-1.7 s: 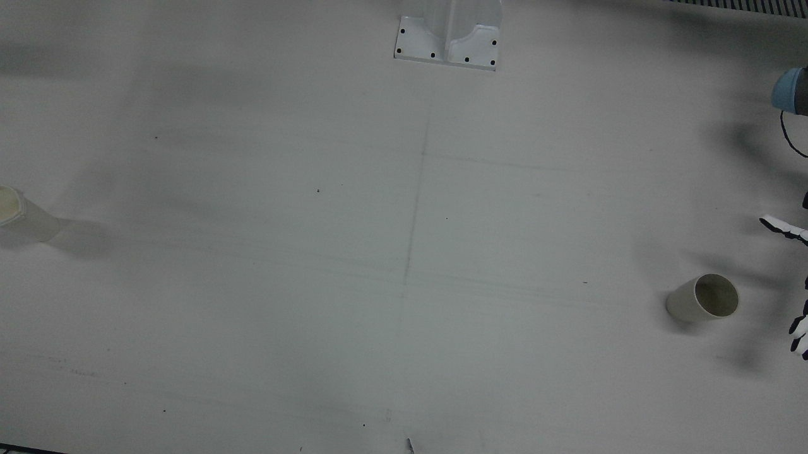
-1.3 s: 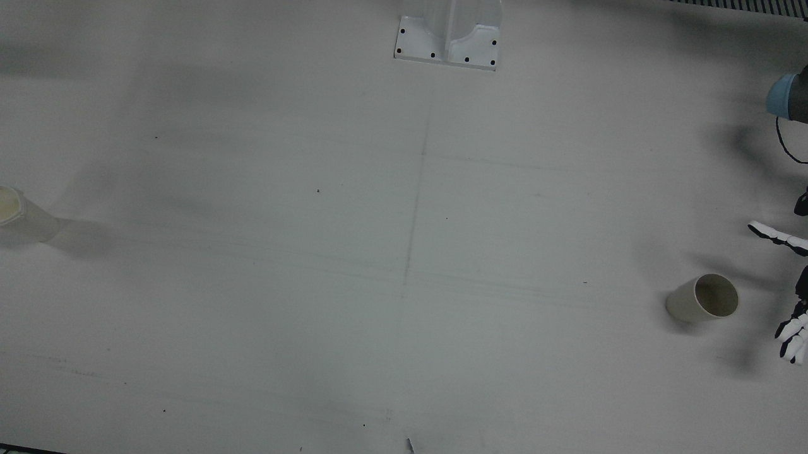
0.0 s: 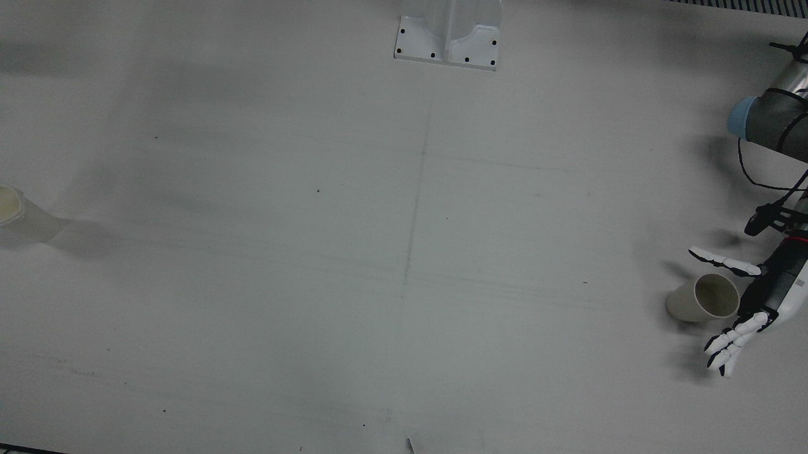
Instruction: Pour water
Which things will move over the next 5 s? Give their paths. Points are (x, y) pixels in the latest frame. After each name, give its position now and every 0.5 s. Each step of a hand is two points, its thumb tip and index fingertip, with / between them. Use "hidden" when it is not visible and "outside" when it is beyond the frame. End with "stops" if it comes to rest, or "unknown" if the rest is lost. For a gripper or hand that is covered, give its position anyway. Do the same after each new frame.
beige cup: (702, 298) (702, 298) (702, 298) (703, 298) (703, 299) (692, 285) (682, 274) (675, 267) (669, 261) (667, 259) (661, 255)
left robot hand: outside outside outside outside outside outside outside outside outside (47, 193)/(21, 246) (51, 194)/(35, 231)
right robot hand: (689, 250)/(704, 351) (683, 251)/(693, 345) (678, 254)/(691, 324) (676, 259)/(695, 309) (677, 263)/(697, 312) (665, 258)/(685, 298) (656, 251)/(677, 288) (649, 244)/(671, 281) (644, 239)/(667, 276) (641, 236)/(665, 274) (636, 233)/(659, 269)

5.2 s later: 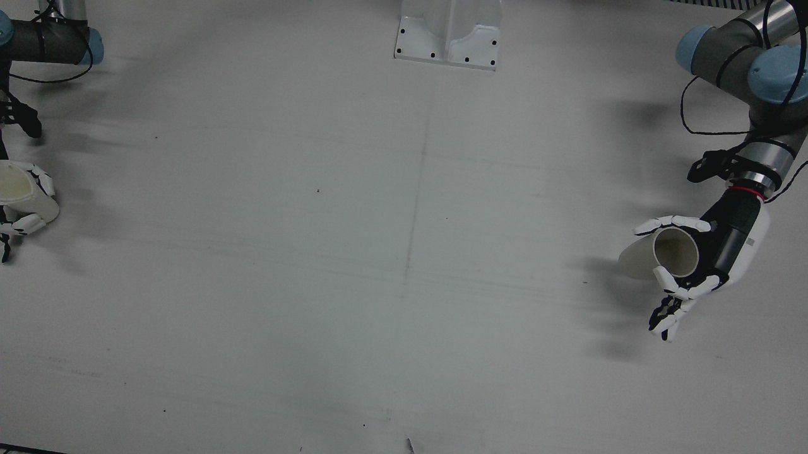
beige cup: (659, 253) (593, 236) (527, 218) (464, 198) (413, 182) (378, 174) (371, 171) (365, 169) (406, 187) (474, 218) (551, 251)
translucent white plastic cup: (21, 193) hidden hidden hidden hidden (187, 64) (219, 95) (251, 125) hidden hidden hidden
left robot hand: (53, 194)/(44, 222) outside outside outside outside (160, 38)/(235, 141) (194, 68)/(256, 170) (229, 98)/(278, 199) outside outside outside
right robot hand: (634, 232)/(656, 267) (568, 214)/(583, 249) (503, 196)/(509, 231) (441, 175)/(441, 208) (399, 158)/(388, 190) (374, 146)/(351, 180) (369, 142)/(343, 177) (364, 139)/(335, 174) (398, 159)/(378, 194) (453, 192)/(449, 227) (527, 226)/(533, 260)

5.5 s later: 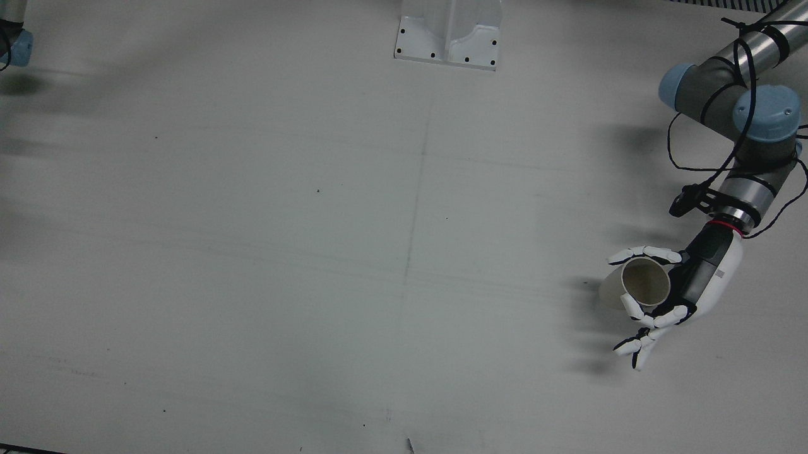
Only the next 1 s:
beige cup: (635, 285) (660, 301) (682, 315)
right robot hand: (609, 261)/(624, 295) (635, 280)/(654, 314) (656, 295)/(679, 329)

